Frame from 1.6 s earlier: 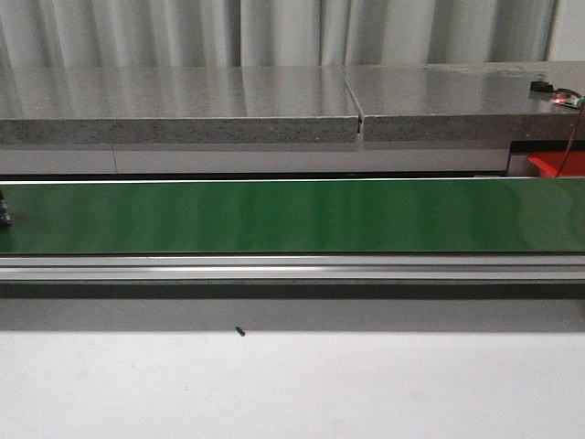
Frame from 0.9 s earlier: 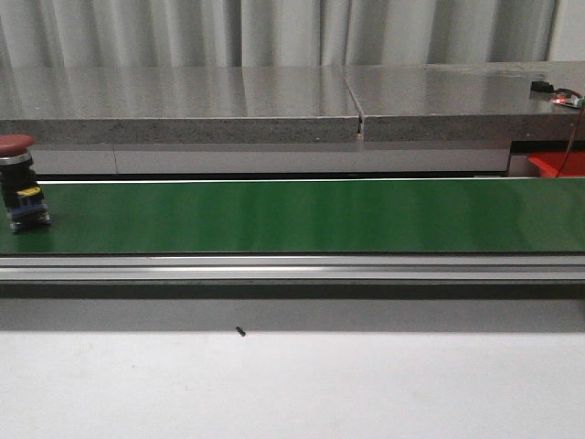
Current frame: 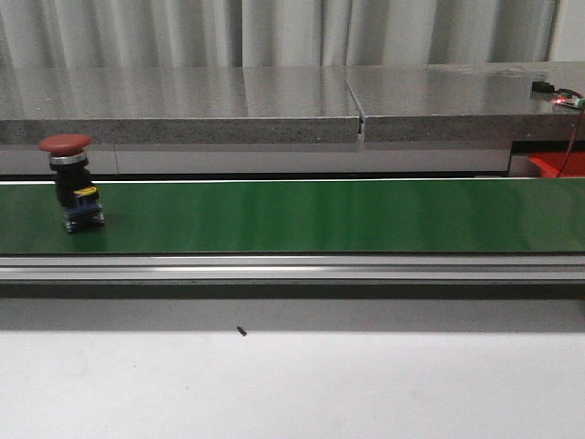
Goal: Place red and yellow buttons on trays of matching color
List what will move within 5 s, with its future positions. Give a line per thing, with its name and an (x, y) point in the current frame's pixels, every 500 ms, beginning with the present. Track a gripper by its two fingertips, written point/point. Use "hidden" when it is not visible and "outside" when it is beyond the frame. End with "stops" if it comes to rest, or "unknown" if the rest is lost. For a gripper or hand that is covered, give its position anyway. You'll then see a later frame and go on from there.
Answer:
red push button: (74, 182) (100, 182) (125, 182) (152, 182) (181, 182) (210, 181) (240, 181) (271, 181) (301, 181) (329, 181) (358, 181)
red push button: hidden hidden hidden hidden hidden hidden hidden hidden (0, 201) (1, 187) (15, 183)

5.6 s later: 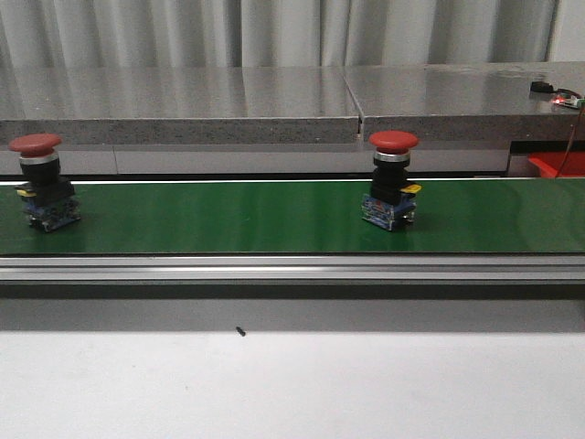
red push button: (391, 181) (420, 181) (450, 181) (477, 163) (491, 93) hidden hidden hidden hidden hidden hidden
red push button: (45, 183) (72, 183) (99, 182) (124, 182) (148, 182) (173, 181) (199, 181) (225, 181) (252, 181) (280, 181) (305, 180)
robot's right gripper: outside (529, 75)/outside (448, 124)/(508, 131) (456, 158)/(487, 160) (504, 53)/(535, 56) outside outside outside outside outside (582, 149)/outside

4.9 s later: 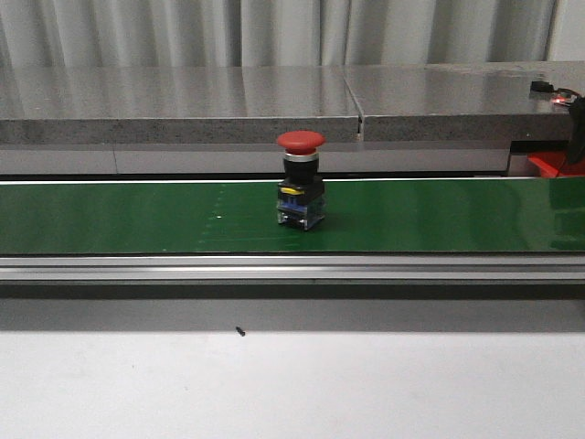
red push button: (301, 180) (324, 180) (347, 180) (374, 180) (402, 179) (431, 179) (458, 167) (484, 153) hidden hidden hidden
robot's right gripper: (581, 160)/outside outside outside outside (476, 33)/(532, 47) (420, 103)/(475, 111) (427, 160)/(477, 161) (453, 145)/(483, 145) outside outside outside

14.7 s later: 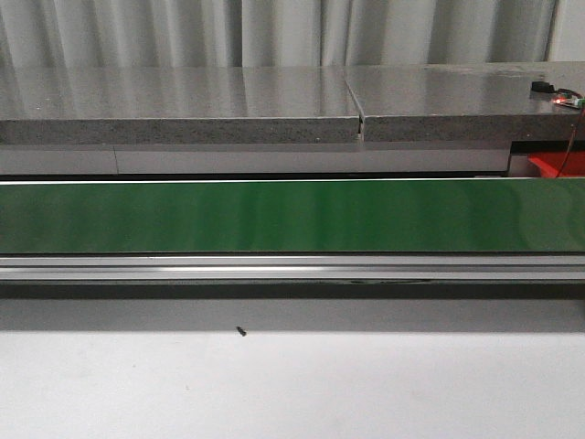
yellow push button: hidden hidden hidden hidden hidden (0, 184) (11, 182) (34, 181) (62, 181) (91, 180) (119, 180)

